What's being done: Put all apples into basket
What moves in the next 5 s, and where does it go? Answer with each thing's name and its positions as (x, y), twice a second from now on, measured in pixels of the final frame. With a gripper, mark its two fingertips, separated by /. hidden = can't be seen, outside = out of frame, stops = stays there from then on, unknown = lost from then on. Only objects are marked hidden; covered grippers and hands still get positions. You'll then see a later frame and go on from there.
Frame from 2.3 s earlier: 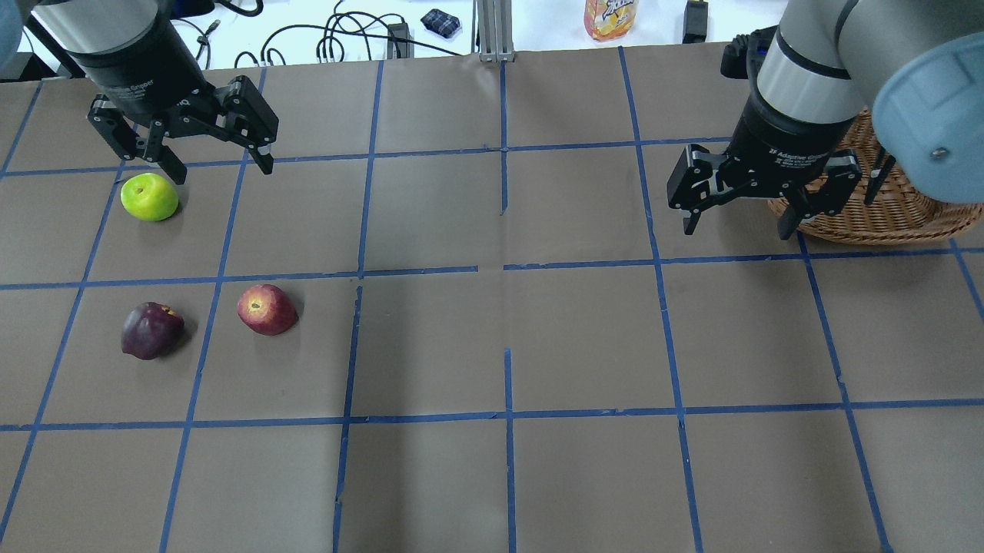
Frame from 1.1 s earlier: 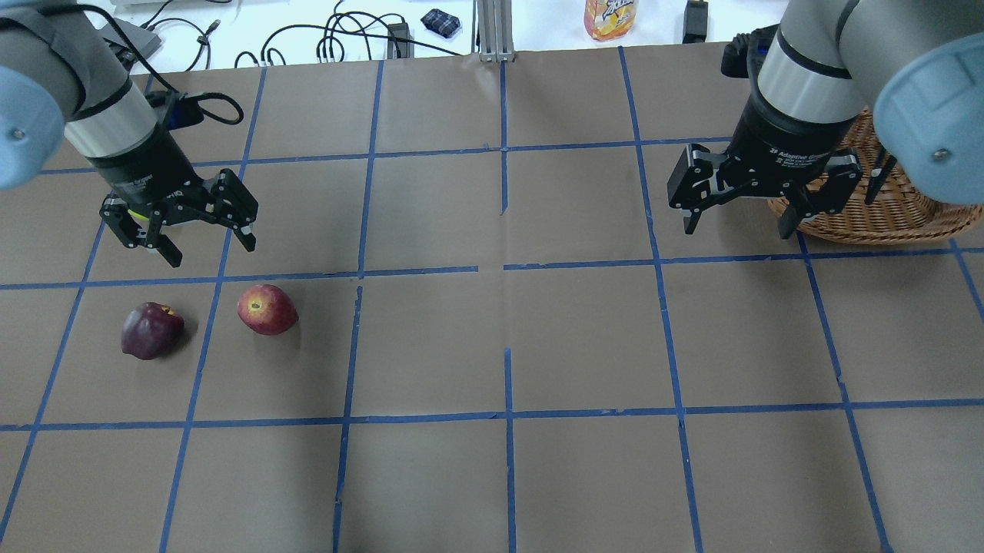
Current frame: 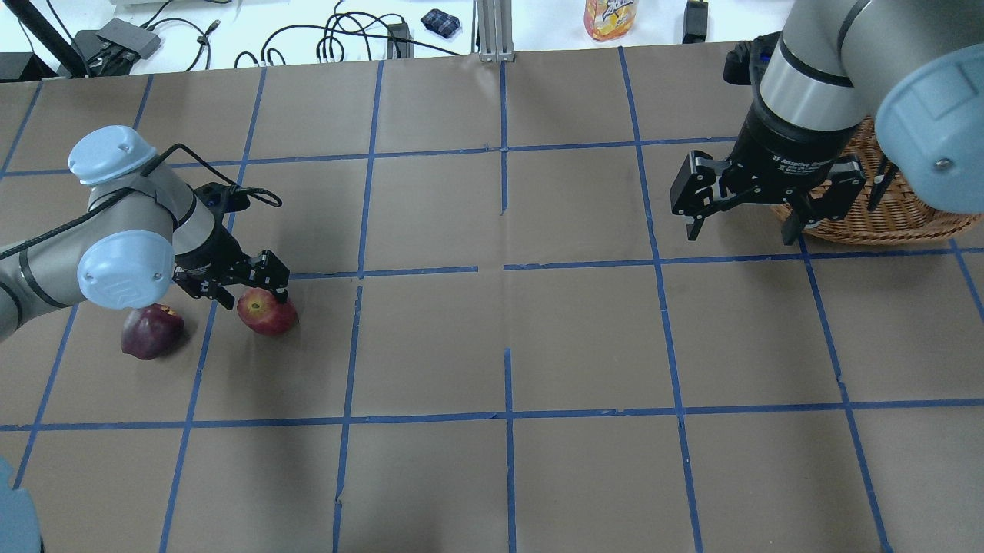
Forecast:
red apple: (268, 309) (272, 297) (389, 245) (475, 251) (499, 246) stops
dark purple apple: (152, 330) (152, 330) (152, 330) (152, 330) (152, 330) (152, 330) (152, 330) (152, 330) (152, 330) (148, 329) (154, 289)
robot's left gripper: (235, 305)/(284, 299) (251, 298)/(292, 289) (370, 241)/(414, 229) (469, 247)/(510, 234) (464, 234)/(517, 222) (306, 175)/(363, 165) (148, 221)/(202, 222) (95, 277)/(137, 286) (115, 297)/(152, 310) (136, 311)/(174, 325) (133, 284)/(171, 290)
robot's right gripper: (693, 234)/(780, 238) (695, 235)/(782, 239) (694, 235)/(781, 240) (695, 238)/(781, 243) (694, 237)/(781, 242) (681, 236)/(764, 242) (597, 200)/(668, 209) (507, 197)/(566, 212) (473, 216)/(526, 232) (475, 234)/(525, 248) (478, 242)/(522, 256)

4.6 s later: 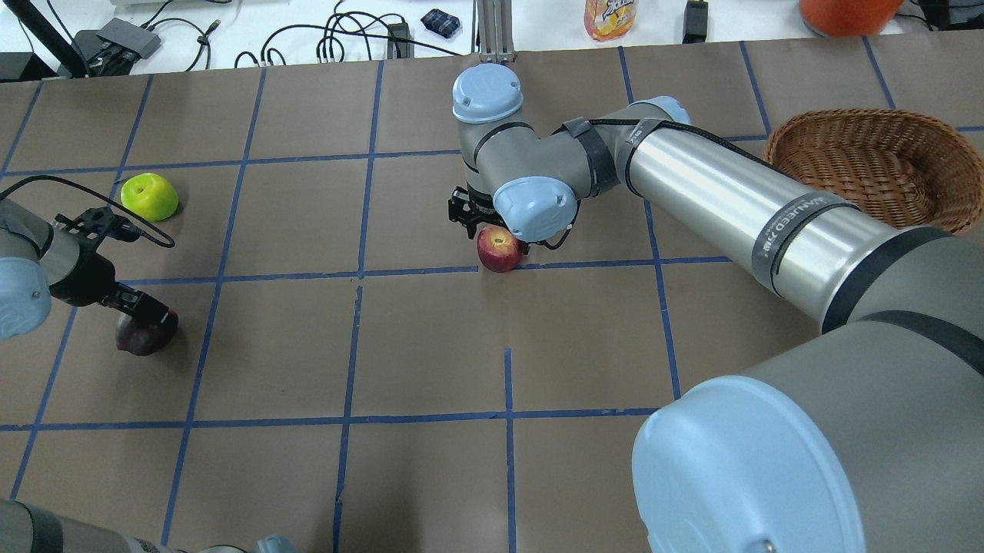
red apple: (500, 246) (498, 243) (584, 198) (688, 162) (816, 159) (930, 159) (942, 174) (938, 183) (932, 197) (932, 197) hidden
dark purple apple: (146, 329) (156, 279) (282, 227) (393, 195) (445, 211) (490, 225) stops
green apple: (149, 197) (149, 197) (149, 197) (149, 197) (149, 197) (149, 197) (149, 197) (149, 197) (149, 197) (162, 193) (199, 182)
robot's left gripper: (136, 310)/(173, 322) (139, 269)/(178, 274) (268, 207)/(311, 200) (390, 186)/(431, 178) (447, 210)/(488, 200) (461, 220)/(511, 205) (354, 145)/(407, 133) (166, 142)/(214, 141) (119, 176)/(165, 180) (123, 191)/(166, 198) (139, 187)/(177, 190)
robot's right gripper: (476, 237)/(525, 251) (480, 241)/(521, 254) (530, 193)/(576, 205) (676, 154)/(729, 164) (825, 148)/(881, 151) (901, 162)/(953, 158) (915, 177)/(963, 170) (916, 174)/(973, 166) (877, 144)/(938, 134) (740, 136)/(802, 122) (576, 181)/(636, 166)

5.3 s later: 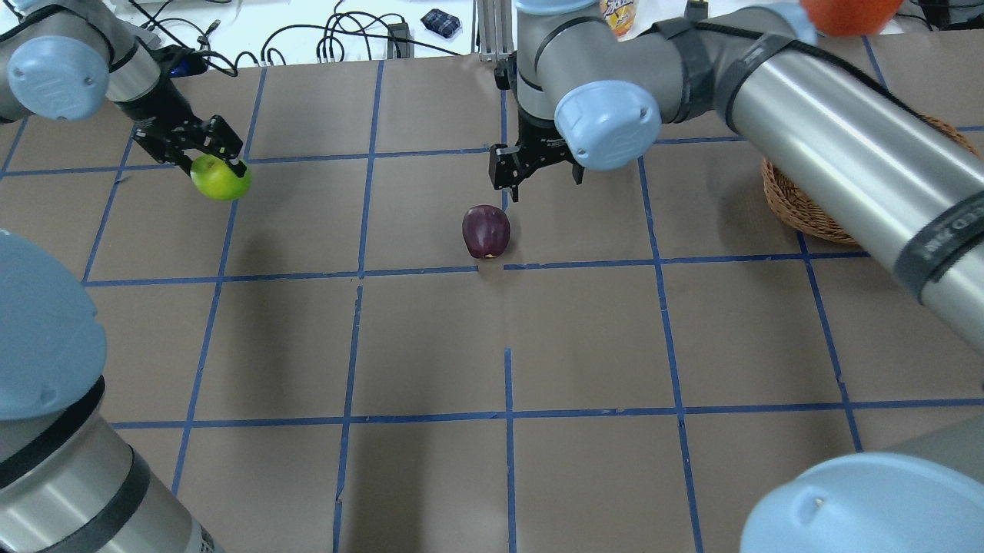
dark purple apple: (486, 230) (486, 230) (486, 231) (517, 221) (608, 187) (703, 180) (799, 172) (874, 169) (877, 179) stops
green apple: (220, 175) (310, 180) (334, 185) (348, 181) (392, 190) (429, 208) (465, 226) (494, 240) stops
robot's left gripper: (201, 176)/(241, 173) (293, 183)/(336, 178) (314, 189)/(358, 183) (317, 186)/(362, 177) (389, 193)/(434, 180) (457, 218)/(503, 214) (463, 233)/(515, 232) (386, 174)/(441, 167) (214, 118)/(284, 112) (208, 150)/(282, 144) (178, 163)/(256, 162)
robot's right gripper: (517, 198)/(574, 182) (464, 220)/(517, 206) (460, 233)/(509, 220) (478, 230)/(522, 220) (602, 178)/(653, 171) (769, 147)/(822, 140) (842, 154)/(890, 144) (849, 170)/(895, 161) (862, 174)/(916, 164) (830, 151)/(886, 139) (704, 144)/(763, 137)

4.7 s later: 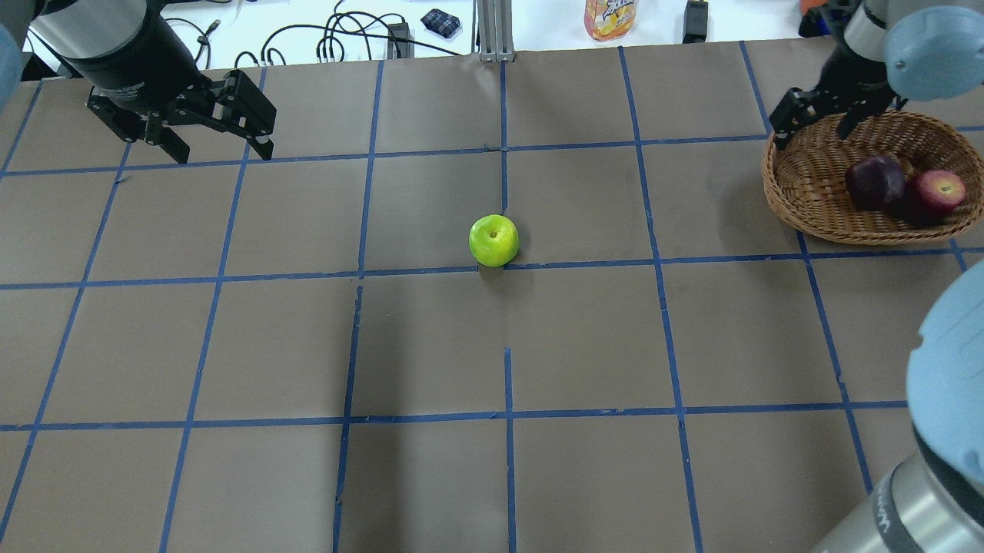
green apple: (494, 240) (494, 240) (494, 240) (494, 240) (494, 240) (494, 240) (494, 240) (497, 241) (586, 197) (703, 165) (805, 153)
robot's left gripper: (191, 157)/(268, 153) (169, 164)/(248, 166) (172, 180)/(251, 181) (173, 217)/(253, 216) (173, 230)/(253, 230) stops
robot's right gripper: (783, 144)/(840, 134) (643, 152)/(703, 147) (546, 167)/(609, 162) (498, 193)/(558, 190) (483, 207)/(539, 206) (475, 218)/(529, 218) (468, 234)/(520, 233) (475, 240)/(520, 238) (538, 201)/(588, 200) (686, 157)/(742, 152) (785, 147)/(839, 137)

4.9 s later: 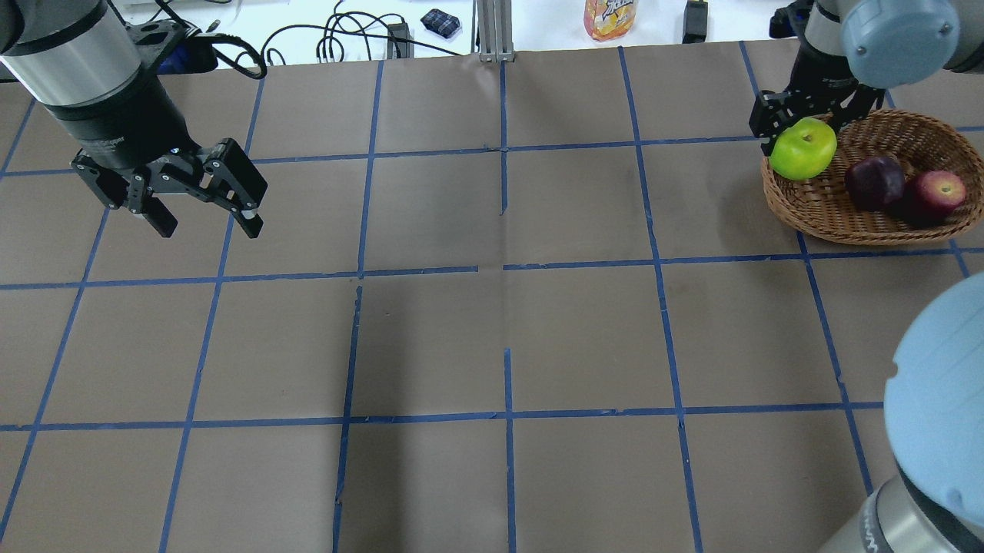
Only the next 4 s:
green apple: (803, 149) (811, 164) (820, 179) stops
robot's right gripper: (770, 150)/(825, 141) (810, 148)/(862, 139) (807, 160)/(862, 152) (816, 153)/(878, 143) (836, 137)/(906, 125) (801, 135)/(875, 128) (718, 156)/(798, 151) (708, 207)/(790, 205) (706, 206)/(793, 207)

